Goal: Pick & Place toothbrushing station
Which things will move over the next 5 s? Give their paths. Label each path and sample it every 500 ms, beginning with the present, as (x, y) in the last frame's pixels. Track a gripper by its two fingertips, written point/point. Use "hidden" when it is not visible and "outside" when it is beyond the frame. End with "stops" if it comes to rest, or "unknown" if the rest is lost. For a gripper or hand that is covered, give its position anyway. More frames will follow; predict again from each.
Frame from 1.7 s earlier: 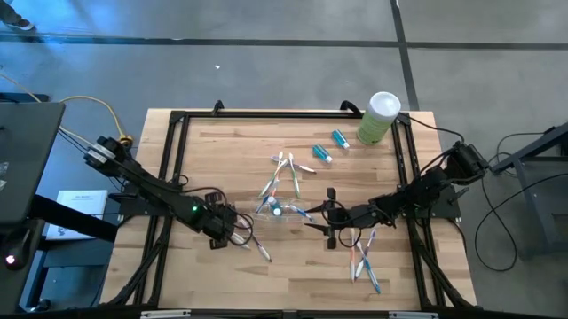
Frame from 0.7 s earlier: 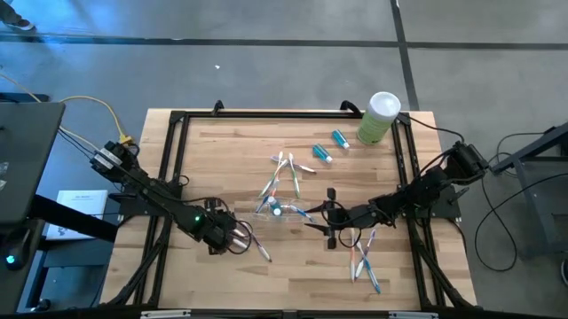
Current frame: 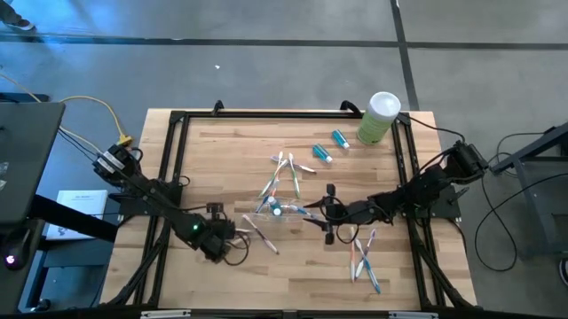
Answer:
green and white toothbrush: (230, 232) (241, 240) (263, 259) (279, 265) (283, 263) (285, 261) (286, 259) (287, 257) (287, 255) (289, 239) (293, 214)
robot's left gripper: (224, 226)/(224, 226) (239, 236)/(239, 236) (263, 262)/(263, 262) (280, 267)/(280, 266) (285, 264)/(284, 264) (287, 260)/(287, 260) (289, 259)/(288, 259) (288, 259)/(287, 258) (284, 257)/(281, 257) (271, 242)/(269, 244) (261, 230)/(261, 234)
robot's right gripper: (303, 219)/(303, 208) (305, 229)/(304, 218) (307, 243)/(303, 234) (295, 244)/(293, 234) (289, 255)/(285, 244) (282, 249)/(279, 237) (281, 249)/(279, 239) (281, 247)/(281, 247) (282, 246)/(282, 246) (291, 219)/(291, 218) (291, 189)/(291, 189)

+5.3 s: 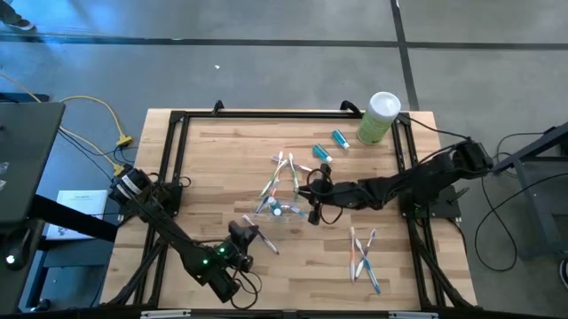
blue toothbrush: (368, 267) (368, 267) (368, 267) (368, 267) (369, 266) (372, 261) (375, 256) (363, 247) (330, 234) (296, 222) (301, 211)
robot's left gripper: (259, 226)/(259, 230) (259, 224)/(258, 228) (258, 223)/(258, 227) (255, 230)/(256, 235) (255, 240)/(255, 247) (256, 239)/(255, 246) (255, 239)/(254, 246) (257, 235)/(256, 241) (255, 229)/(254, 235) stops
robot's right gripper: (293, 190)/(294, 189) (291, 194)/(292, 191) (293, 197)/(296, 185) (333, 228)/(333, 215) (355, 251)/(359, 242) (357, 251)/(362, 243) (360, 248)/(362, 244) (355, 240)/(355, 240) (313, 232)/(313, 231) (291, 220)/(291, 220) (300, 200)/(300, 200)

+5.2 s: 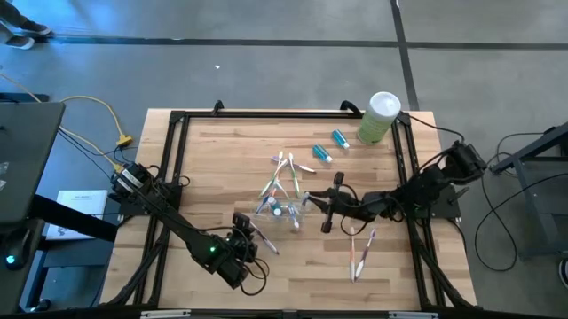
blue toothbrush: (303, 206) (301, 206) (297, 204) (293, 199) stops
teal toothpaste tube: (322, 153) (322, 153) (322, 153) (322, 153) (322, 153) (322, 153) (322, 153) (322, 153) (322, 153) (319, 162) (319, 193)
robot's left gripper: (255, 228)/(254, 234) (257, 230)/(256, 236) (259, 239)/(257, 246) (257, 239)/(256, 245) (258, 232)/(257, 238) (257, 228)/(256, 234) (257, 228)/(256, 234) (258, 230)/(257, 236) (257, 228)/(256, 234) (257, 228)/(256, 234) (257, 233)/(256, 240)
robot's right gripper: (304, 196)/(304, 195) (300, 199)/(301, 197) (299, 202)/(301, 196) (304, 196)/(310, 180) (325, 168)/(334, 158) (326, 163)/(336, 155) (324, 164)/(334, 157) (323, 164)/(333, 157) (327, 160)/(330, 157) (325, 169)/(327, 165) (327, 197)/(329, 192)

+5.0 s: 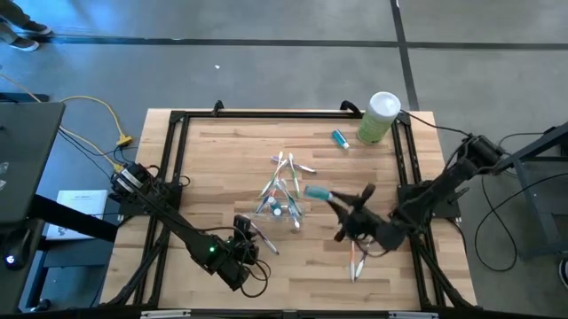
teal toothpaste tube: (319, 193) (303, 196) (287, 199) (277, 207) (279, 219) (279, 222) (278, 215) (280, 210) (280, 211) (283, 209) (266, 195)
robot's left gripper: (257, 233)/(256, 240) (251, 237)/(250, 244) (254, 251)/(252, 259) (254, 223)/(253, 232) (268, 220)/(266, 229) (272, 205)/(273, 218) (281, 208)/(281, 219) (286, 208)/(286, 218) (287, 211)/(287, 218) (288, 213)/(288, 217) (271, 211)/(271, 216)
robot's right gripper: (327, 197)/(329, 192) (304, 215)/(306, 212) (289, 199)/(288, 197) (291, 209)/(290, 207) (293, 214)/(292, 212) (293, 217)/(292, 215) (289, 211)/(288, 209) (289, 210)/(287, 208) (289, 210)/(288, 208) (291, 208)/(291, 202) (309, 194)/(312, 187)

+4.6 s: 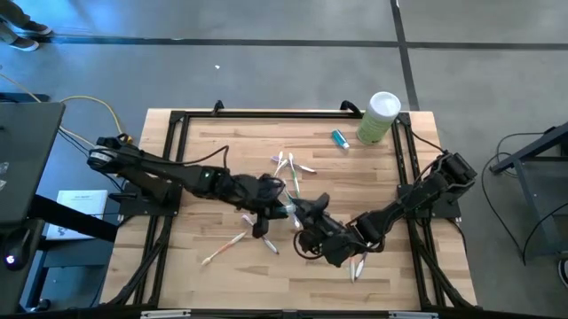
teal toothpaste tube: (283, 209) (262, 191) (240, 174) (245, 192) (253, 203) (254, 211) (256, 213) (258, 212) stops
robot's left gripper: (288, 212)/(288, 217) (263, 205)/(263, 210) (250, 170)/(251, 175) (258, 191)/(257, 196) (264, 201)/(263, 206) (263, 212)/(261, 218) (266, 212)/(264, 217) stops
robot's right gripper: (293, 204)/(294, 197) (314, 193)/(317, 185) (324, 189)/(328, 181) (318, 194)/(323, 186) (288, 229)/(289, 218) (272, 239)/(270, 228) (270, 226)/(270, 215) (267, 223)/(267, 205) (259, 215)/(259, 196) (258, 216)/(257, 205) (258, 214)/(258, 207)

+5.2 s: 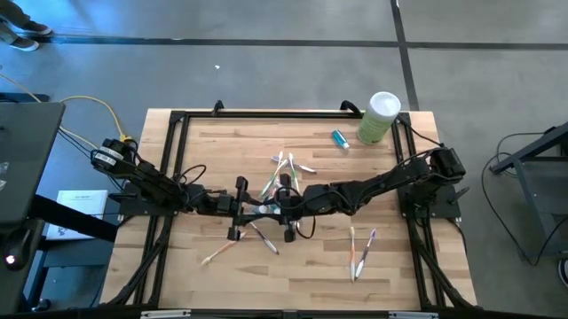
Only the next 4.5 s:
teal toothpaste tube: (261, 211) (277, 209) (279, 207) (279, 207) (281, 207) stops
robot's left gripper: (268, 206)/(267, 216) (266, 211)/(264, 226) (267, 214)/(265, 228) (267, 214)/(265, 228) (268, 215)/(265, 228) (262, 220)/(259, 233) (239, 238)/(236, 251) (227, 247)/(225, 259) stops
robot's right gripper: (259, 214)/(258, 208) (273, 214)/(274, 209) (279, 199)/(281, 194) (277, 204)/(278, 199) (275, 206)/(279, 194) (284, 212)/(286, 196) (310, 230)/(311, 214) (309, 236)/(310, 221) stops

